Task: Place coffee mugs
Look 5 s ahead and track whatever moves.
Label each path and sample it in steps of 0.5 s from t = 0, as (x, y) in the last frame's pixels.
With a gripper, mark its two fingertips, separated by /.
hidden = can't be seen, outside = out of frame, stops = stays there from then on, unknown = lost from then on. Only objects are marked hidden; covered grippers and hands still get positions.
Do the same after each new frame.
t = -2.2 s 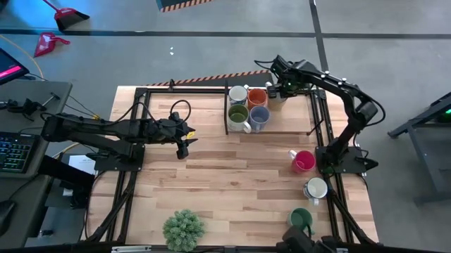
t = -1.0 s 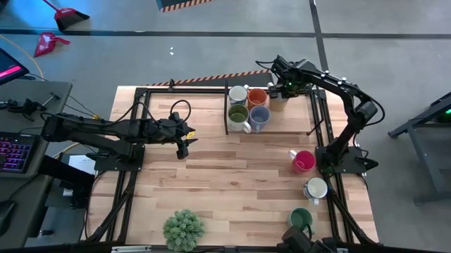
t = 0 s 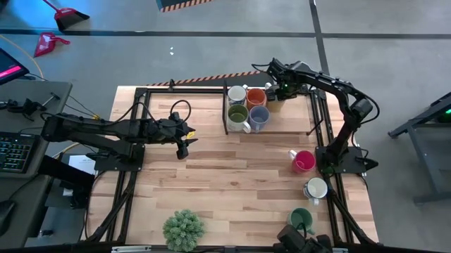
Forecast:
robot's left gripper: (195, 131)/(198, 139) (196, 131)/(198, 139) (195, 131)/(198, 139) (196, 131)/(198, 139) (196, 131)/(198, 139) (195, 131)/(198, 139) (197, 130)/(199, 137) (201, 126)/(204, 134) stops
robot's right gripper: (282, 100)/(285, 99) (282, 100)/(285, 100) (281, 102)/(284, 101) (280, 102)/(286, 100) (280, 94)/(287, 92) (287, 87)/(295, 84) (300, 115)/(305, 111) (297, 132)/(302, 127) (304, 145)/(307, 140) (307, 148)/(310, 142) (307, 155)/(310, 148)

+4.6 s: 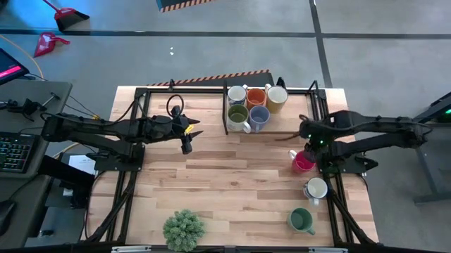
pink mug: (303, 162) (303, 162) (303, 162) (299, 164) (288, 165) (285, 164) (283, 163) (282, 154) (286, 130) (295, 107) (297, 104)
robot's right gripper: (307, 149)/(310, 143) (304, 154)/(307, 147) (302, 158)/(304, 153) (295, 161)/(298, 156) (282, 162)/(285, 157) (283, 164)/(286, 159) (282, 158)/(282, 158) (282, 153)/(282, 152) (286, 125)/(286, 124) (303, 102)/(303, 101) (307, 103)/(307, 103)

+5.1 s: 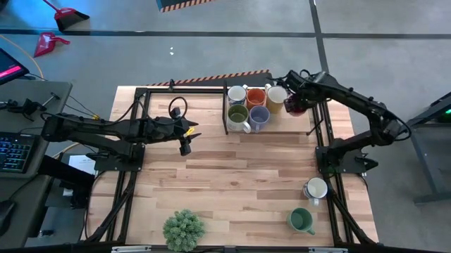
pink mug: (297, 104) (297, 103) (295, 105) (295, 107) (294, 110) (293, 114) (292, 117) (291, 119) (289, 122) stops
robot's right gripper: (305, 104)/(305, 104) (305, 104)/(305, 104) (302, 106)/(303, 106) (302, 107)/(303, 107) (302, 110)/(302, 110) (298, 113)/(299, 112) (298, 116)/(298, 116) (295, 120)/(296, 120) (297, 123)/(298, 123) stops

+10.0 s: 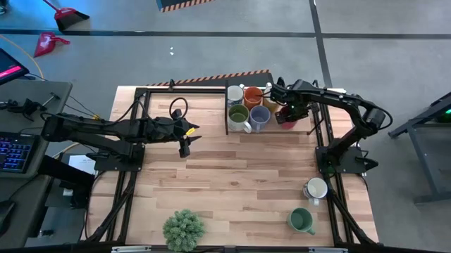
robot's right gripper: (296, 120)/(300, 119) (296, 120)/(300, 118) (294, 117)/(302, 114) (297, 118)/(305, 114) (297, 109)/(305, 106) (286, 113)/(293, 108) (283, 124)/(289, 118) (281, 128)/(283, 126) (280, 128)/(282, 126) (283, 128)/(285, 126) (287, 123)/(289, 122)

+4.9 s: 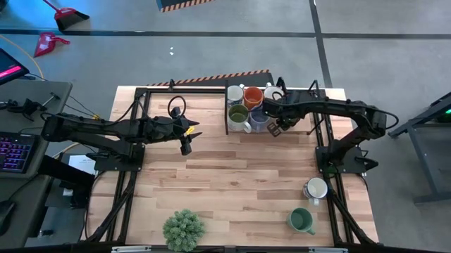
pink mug: (291, 112) (293, 108) (295, 104) (297, 102) stops
robot's right gripper: (286, 124)/(288, 123) (289, 119)/(291, 117) (290, 114)/(292, 113) (290, 110)/(292, 108) (289, 111)/(291, 109) (296, 113)/(298, 112) (297, 110)/(299, 108) (297, 108)/(299, 106) (293, 123)/(294, 121) (294, 133)/(295, 131) (296, 125)/(296, 123)

